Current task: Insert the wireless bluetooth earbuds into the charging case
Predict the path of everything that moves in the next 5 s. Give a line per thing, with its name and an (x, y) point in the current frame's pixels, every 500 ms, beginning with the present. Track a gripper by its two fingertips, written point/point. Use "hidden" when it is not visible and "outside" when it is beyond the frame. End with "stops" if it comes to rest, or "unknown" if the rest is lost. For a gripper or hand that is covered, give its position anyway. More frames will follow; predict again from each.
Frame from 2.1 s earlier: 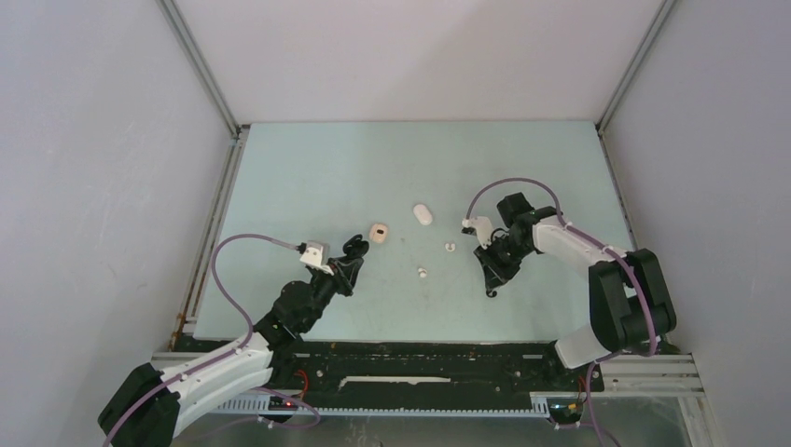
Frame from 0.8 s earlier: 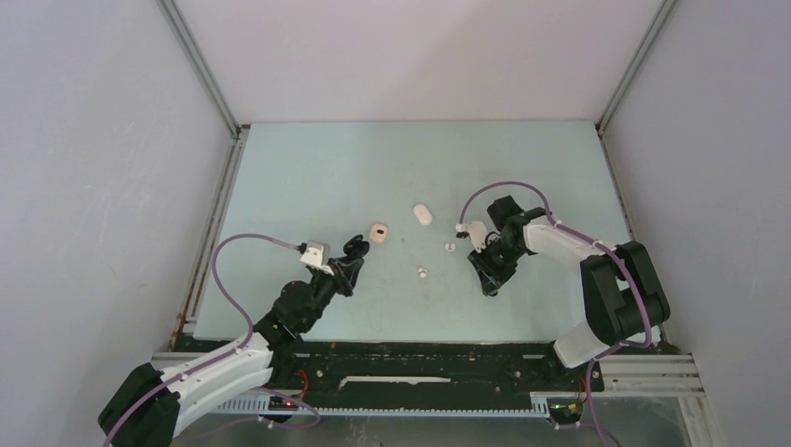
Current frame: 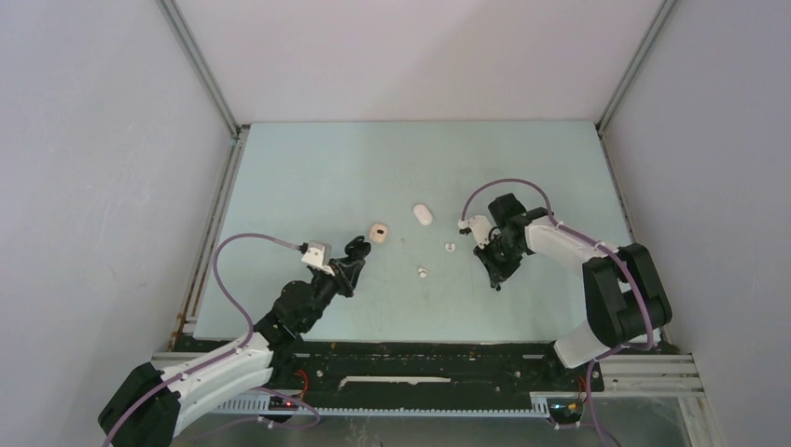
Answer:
black charging case: (357, 247) (369, 254) (392, 269) (419, 289) (424, 298) stops
black earbud: (497, 288) (484, 292) (470, 298) (454, 301) (440, 297) (435, 295) hidden hidden hidden hidden hidden
robot's left gripper: (358, 257)/(361, 258) (361, 261)/(365, 263) (397, 280)/(400, 283) (417, 299)/(419, 303) stops
robot's right gripper: (494, 282)/(494, 281) (492, 273)/(492, 273) (461, 300)/(461, 299) (453, 299)/(453, 298) (440, 291)/(440, 291) (432, 294)/(432, 293) (432, 296)/(432, 295) (431, 295)/(431, 294) (430, 298)/(430, 297) (429, 299)/(428, 297) (440, 296)/(439, 287)

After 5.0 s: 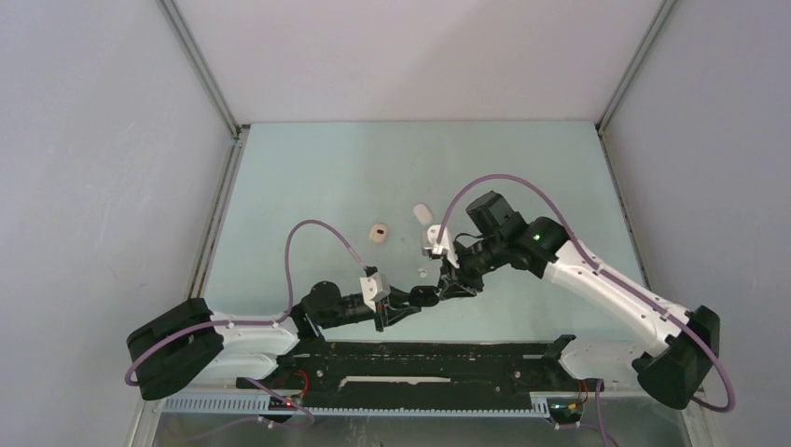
black charging case: (424, 296) (423, 296) (422, 296) (417, 272) (393, 257) (380, 255) (376, 256) stops
robot's left gripper: (419, 301)/(421, 306) (419, 302)/(421, 306) (419, 301)/(421, 306) (417, 290)/(419, 294) (377, 249)/(381, 249) (381, 262)/(384, 261) (370, 268)/(377, 264) (350, 250)/(362, 248) (322, 222)/(345, 223) (299, 230)/(335, 230) (307, 232)/(340, 234)
robot's right gripper: (439, 297)/(438, 288) (448, 306)/(445, 280) (438, 323)/(430, 295) (471, 272)/(481, 241) (467, 279)/(476, 251) (465, 284)/(474, 255) (466, 282)/(476, 254) (461, 262)/(474, 238) (427, 217)/(440, 203) (416, 220)/(431, 207) (418, 220)/(426, 213)

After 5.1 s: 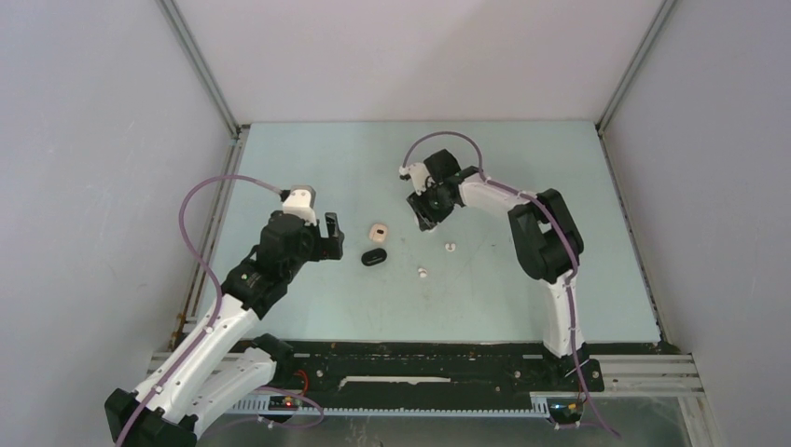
white charging case: (429, 223) (445, 253) hidden hidden hidden hidden hidden (429, 268) (425, 272) stops
robot's left gripper: (308, 232)/(341, 234) (321, 232)/(350, 236) (372, 238)/(389, 247) (403, 235)/(416, 242) (411, 242)/(421, 248) (420, 251)/(427, 254) (425, 253)/(427, 254) (422, 266)/(424, 269) (418, 272)/(419, 276) (421, 273)/(422, 278) (421, 273)/(424, 282)
robot's right gripper: (423, 227)/(431, 220) (451, 266)/(457, 256) (437, 266)/(438, 251) (437, 258)/(439, 242) (434, 259)/(436, 243) (430, 260)/(432, 244) (429, 267)/(432, 242) (449, 267)/(448, 247) (440, 285)/(437, 270) (434, 285)/(432, 270) (432, 285)/(431, 277)

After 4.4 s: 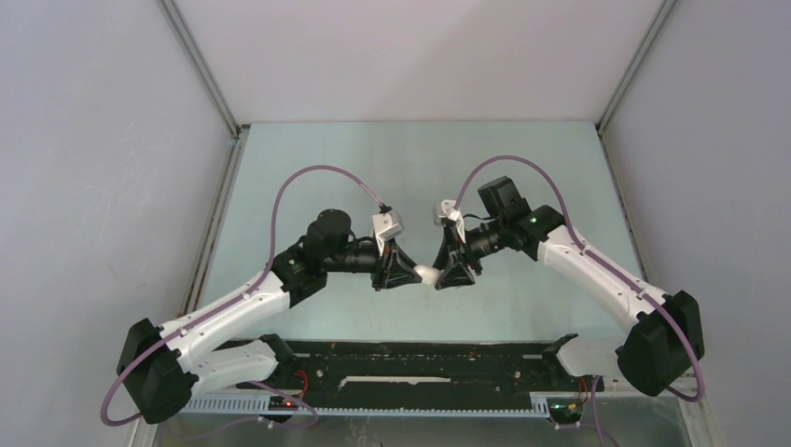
white charging case: (426, 274) (427, 276) (428, 279) (429, 281) (429, 282) (429, 283) (429, 284) (428, 284) (423, 274) (409, 254) (381, 222)
robot's left gripper: (420, 273)/(422, 278) (421, 273)/(423, 280) (423, 277)/(425, 286) (424, 281)/(425, 289) (424, 281)/(426, 291) (425, 283)/(426, 289) (424, 289)/(424, 295) (423, 291)/(424, 297) (422, 292)/(423, 299) (401, 255)/(404, 261) (375, 229)/(380, 234)
robot's right gripper: (435, 285)/(432, 270) (432, 284)/(431, 277) (437, 284)/(435, 275) (437, 287)/(436, 278) (436, 286)/(435, 277) (437, 287)/(435, 275) (437, 283)/(435, 266) (439, 276)/(439, 259) (453, 259)/(454, 243) (453, 250)/(455, 243) (445, 259)/(446, 254)

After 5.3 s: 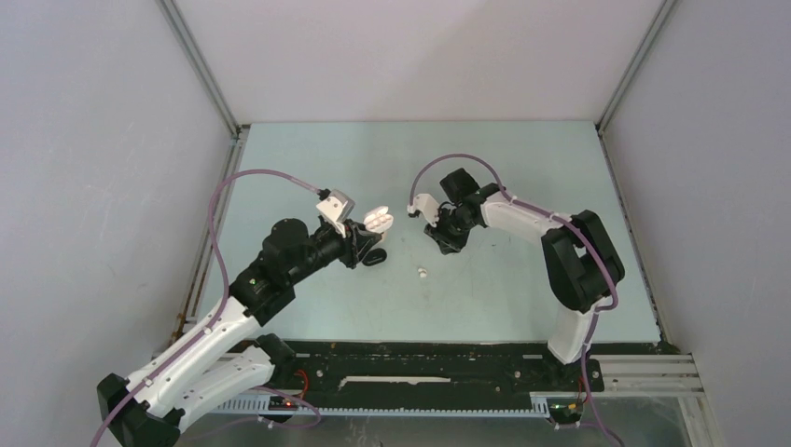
white charging case: (378, 220) (379, 221) (381, 222) (381, 223) (382, 223) (382, 224) (383, 225) (396, 237) (411, 260) (418, 275) (419, 277)
white earbud: hidden hidden hidden hidden hidden hidden (450, 233) (448, 251) (433, 257) (417, 264) (412, 272)
robot's left gripper: (375, 230)/(380, 234) (376, 231)/(381, 235) (376, 233)/(381, 236) (377, 234)/(382, 238) (378, 234)/(383, 238) (378, 234)/(383, 238) (378, 235)/(383, 239) (385, 241)/(389, 245) (408, 269)/(410, 275) (413, 282)/(413, 289) (413, 283)/(413, 290)
robot's right gripper: (443, 252)/(445, 247) (445, 251)/(447, 247) (448, 250)/(450, 246) (448, 251)/(451, 246) (448, 246)/(450, 240) (452, 239)/(453, 236) (453, 234)/(453, 234) (458, 236)/(458, 236) (442, 254)/(442, 254) (419, 264)/(418, 264) (415, 272)/(415, 272)

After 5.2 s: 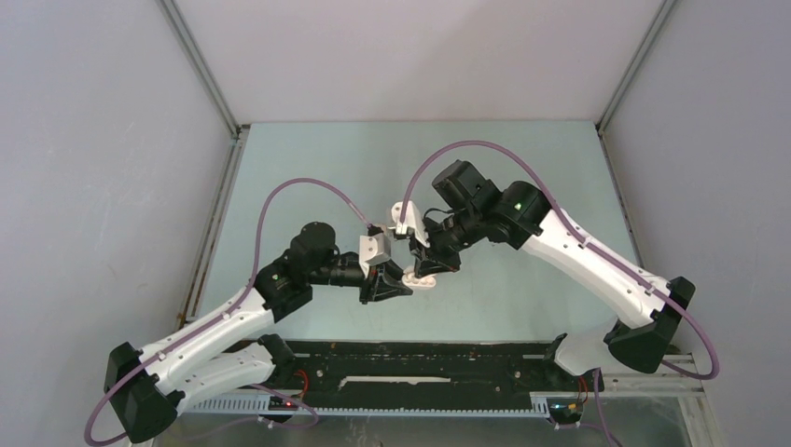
white charging case: (419, 278) (418, 279) (418, 279) (419, 278) (418, 276) (414, 271) (411, 266) (410, 265) (410, 265) (384, 241) (357, 216)
white earbud: (412, 273) (411, 279) (411, 280) (412, 280) (411, 279) (408, 274) (404, 269) (404, 269) (404, 269) (379, 245) (355, 221)
robot's left gripper: (413, 283)/(413, 290) (412, 284)/(412, 291) (412, 285)/(412, 291) (412, 285)/(412, 291) (411, 282)/(412, 289) (405, 274)/(407, 281) (404, 273)/(406, 280) (404, 273)/(405, 280) (403, 273)/(405, 280) (403, 273)/(405, 280) (359, 226)/(364, 230)
robot's right gripper: (415, 274)/(415, 274) (412, 279)/(412, 278) (412, 282)/(411, 277) (419, 277)/(418, 271) (452, 242)/(453, 236) (451, 239)/(452, 237) (437, 270)/(438, 268) (427, 277)/(428, 276) (407, 272)/(408, 271) (429, 253)/(430, 251) (435, 244)/(439, 238)

